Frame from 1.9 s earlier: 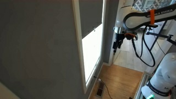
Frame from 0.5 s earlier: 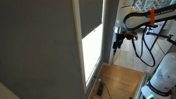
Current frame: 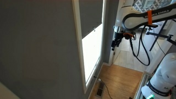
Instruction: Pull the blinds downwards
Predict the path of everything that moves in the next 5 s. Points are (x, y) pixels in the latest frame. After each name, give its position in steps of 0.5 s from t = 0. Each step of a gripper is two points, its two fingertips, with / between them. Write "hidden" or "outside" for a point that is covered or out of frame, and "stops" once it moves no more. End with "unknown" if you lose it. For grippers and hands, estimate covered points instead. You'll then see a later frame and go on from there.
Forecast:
gripper: (117, 47)/(113, 50) (115, 44)/(112, 48) (112, 42)/(110, 46) (108, 43)/(106, 45) (105, 43)/(103, 46) (105, 43)/(103, 46) (103, 43)/(102, 46) (99, 44)/(98, 47) (96, 45)/(95, 47) (94, 46)/(93, 46) (95, 46)/(95, 47)

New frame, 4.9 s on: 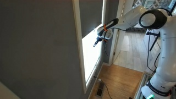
gray roller blind: (91, 16) (93, 17) (94, 20) (95, 24) (96, 28) (96, 28) (95, 29) (95, 29) (95, 30) stops
gripper: (94, 46)/(94, 47) (98, 48)/(97, 48) (100, 52)/(100, 52) (100, 57)/(100, 58) (102, 62)/(101, 63) (101, 63)/(101, 63) (101, 63)/(101, 63) (100, 65)/(100, 65) (100, 67)/(100, 68) (100, 69)/(100, 69) (101, 69)/(101, 70)

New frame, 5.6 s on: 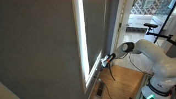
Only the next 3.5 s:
gripper: (101, 69)/(101, 71) (101, 69)/(101, 72) (101, 68)/(100, 71) (101, 65)/(100, 69) (103, 62)/(102, 66) (104, 55)/(102, 59) (104, 44)/(100, 47) (111, 43)/(105, 46)

